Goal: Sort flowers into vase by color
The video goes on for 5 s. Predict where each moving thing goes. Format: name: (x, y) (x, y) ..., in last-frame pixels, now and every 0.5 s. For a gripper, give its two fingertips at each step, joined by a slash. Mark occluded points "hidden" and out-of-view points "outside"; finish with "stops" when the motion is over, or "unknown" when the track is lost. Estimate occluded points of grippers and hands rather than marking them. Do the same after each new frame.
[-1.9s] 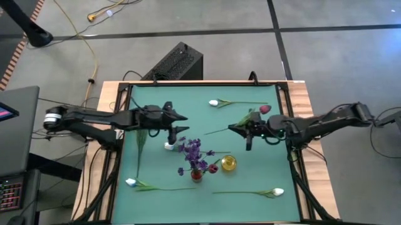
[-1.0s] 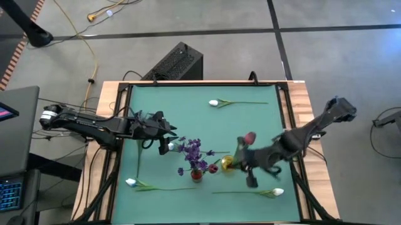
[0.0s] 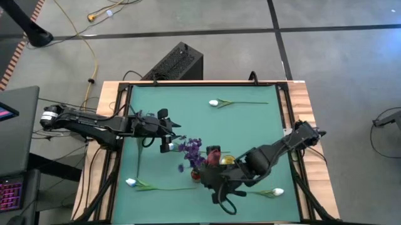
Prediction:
red tulip: (211, 164) (210, 162) (206, 162) (203, 161) (200, 161) (199, 159) (206, 161) (210, 161) (211, 157) stops
dark red flower: (207, 170) hidden hidden hidden hidden hidden (201, 162) (205, 161) stops
purple flower sprig: (192, 156) (192, 156) (190, 155) (188, 154) (182, 170) (182, 169) (183, 167) stops
robot's right gripper: (200, 175)/(200, 174) (200, 176)/(200, 175) (200, 173)/(200, 172) (198, 174)/(198, 173) (199, 175)/(199, 174) (199, 172)/(199, 170) (207, 178)/(206, 167) (216, 184)/(215, 173) (224, 177)/(228, 167) (236, 196)/(238, 185) (243, 194)/(245, 183)

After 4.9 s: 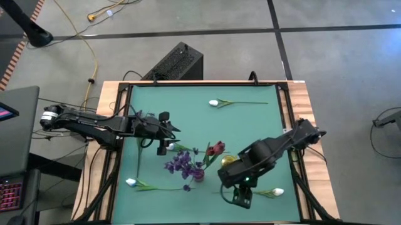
purple flower sprig: (142, 137) (142, 137) (142, 137) (142, 137) (142, 137) (142, 137) (142, 137) (143, 137) (148, 129) (161, 110) (174, 91)
robot's left gripper: (180, 131)/(179, 140) (175, 129)/(175, 137) (170, 131)/(170, 139) (167, 132)/(168, 139) (167, 131)/(167, 139) (156, 126)/(158, 133) (138, 140)/(143, 145) (137, 145)/(143, 149) (140, 148)/(146, 151) (155, 140)/(156, 140) (169, 109)/(169, 110)
robot's right gripper: (243, 198)/(246, 187) (243, 169)/(244, 157) (243, 152)/(247, 140) (230, 130)/(236, 120) (220, 148)/(223, 136) (231, 140)/(236, 129) (244, 143)/(249, 133) (247, 152)/(250, 142) (249, 156)/(251, 146) (249, 157)/(250, 147) (244, 159)/(246, 149)

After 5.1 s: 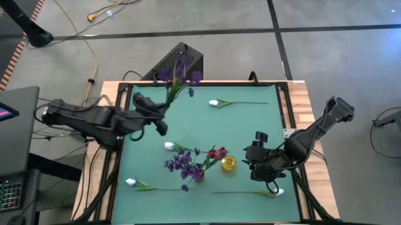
purple flower sprig: (176, 87) (141, 134) (132, 184) (185, 219) (207, 216) (213, 214) (209, 207) (207, 199) (206, 192) (205, 186) (204, 180)
robot's left gripper: (169, 105)/(169, 105) (147, 153)/(146, 154) outside outside (206, 211)/(206, 211) (208, 200)/(208, 201) (206, 195)/(206, 196) (204, 189)/(204, 189) (202, 179)/(203, 180) (200, 181)/(201, 181) (202, 174)/(202, 175)
robot's right gripper: (242, 161)/(244, 150) (240, 162)/(241, 152) (239, 163)/(240, 153) (238, 165)/(240, 154) (230, 178)/(230, 167) (218, 184)/(218, 173) (211, 182)/(211, 172) (205, 179)/(205, 169) stops

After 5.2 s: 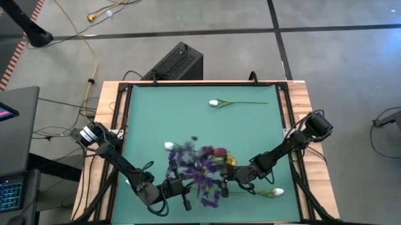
red tulip: (212, 160) (209, 157) (207, 157) (210, 168) (212, 178) (211, 183) (211, 185) (211, 186) (213, 183) (217, 170) (220, 173)
dark red flower: (205, 159) (204, 162) (203, 163) (205, 169) (208, 175) (208, 178) (210, 178) (210, 179) (211, 178) (213, 166) (217, 168)
purple flower sprig: (186, 159) (184, 169) (185, 170) (188, 165) (192, 161) (194, 160) (197, 160) (199, 160) (201, 157) (202, 151) (205, 153)
purple flower sprig: (205, 181) (205, 179) (206, 175) (195, 177) (184, 179) (185, 178) (189, 175) (190, 174) (191, 172) (192, 167) (193, 168)
robot's left gripper: (202, 175)/(202, 175) (202, 175)/(202, 176) (203, 175)/(203, 176) (203, 174)/(203, 174) (201, 175)/(203, 181) (200, 174)/(202, 181) (201, 175)/(202, 183) (203, 176)/(203, 184) (199, 176)/(199, 184) (196, 171)/(196, 179) (194, 180)/(193, 187)
robot's right gripper: (205, 180)/(205, 169) (205, 180)/(205, 169) (204, 179)/(205, 169) (204, 179)/(205, 169) (204, 179)/(205, 169) (204, 179)/(205, 169) (205, 179)/(205, 169) (210, 180)/(210, 169) (218, 177)/(217, 166) (222, 181)/(221, 171) (224, 183)/(223, 173)

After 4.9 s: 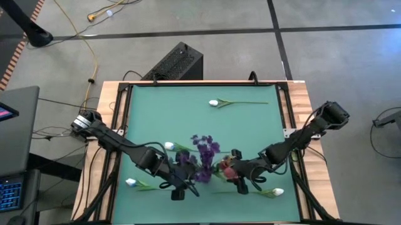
red tulip: (220, 173) (221, 173) (177, 159) (168, 145) (159, 144) (164, 144) stops
dark red flower: (217, 167) (217, 168) (170, 159) (157, 153) (155, 150) (159, 146) stops
purple flower sprig: (205, 153) (204, 154) (165, 152) (155, 144) (150, 145) stops
purple flower sprig: (193, 168) (192, 169) (168, 163) (166, 149) (159, 149) (154, 150) stops
red vase: (204, 176) (204, 176) (195, 173) (192, 169) stops
robot's left gripper: (195, 176)/(194, 183) (187, 188)/(184, 195) (174, 179)/(170, 188) (178, 172)/(176, 181) (169, 162)/(169, 170) (160, 154)/(159, 161) (155, 148)/(154, 154) (160, 147)/(159, 155) (160, 148)/(157, 158) (157, 151)/(153, 161) (162, 155)/(158, 165)
robot's right gripper: (224, 181)/(223, 172) (231, 187)/(230, 178) (243, 202)/(244, 193) (241, 200)/(242, 190) (235, 197)/(235, 187) (215, 173)/(216, 164) (204, 171)/(205, 161) (192, 169)/(194, 160) (191, 170)/(193, 160) (191, 169)/(195, 160) (190, 173)/(194, 163)

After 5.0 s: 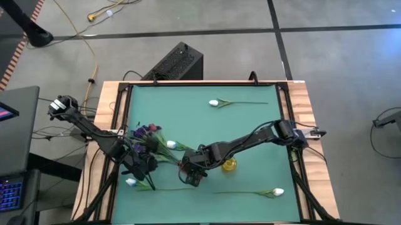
robot's left gripper: (162, 155)/(158, 165) (163, 155)/(159, 166) (165, 152)/(162, 161) (165, 152)/(164, 162) (167, 156)/(166, 161) (168, 158)/(168, 159) (170, 156)/(168, 163) (164, 152)/(161, 163) (163, 151)/(160, 161) (164, 157)/(164, 158) (168, 158)/(167, 159)

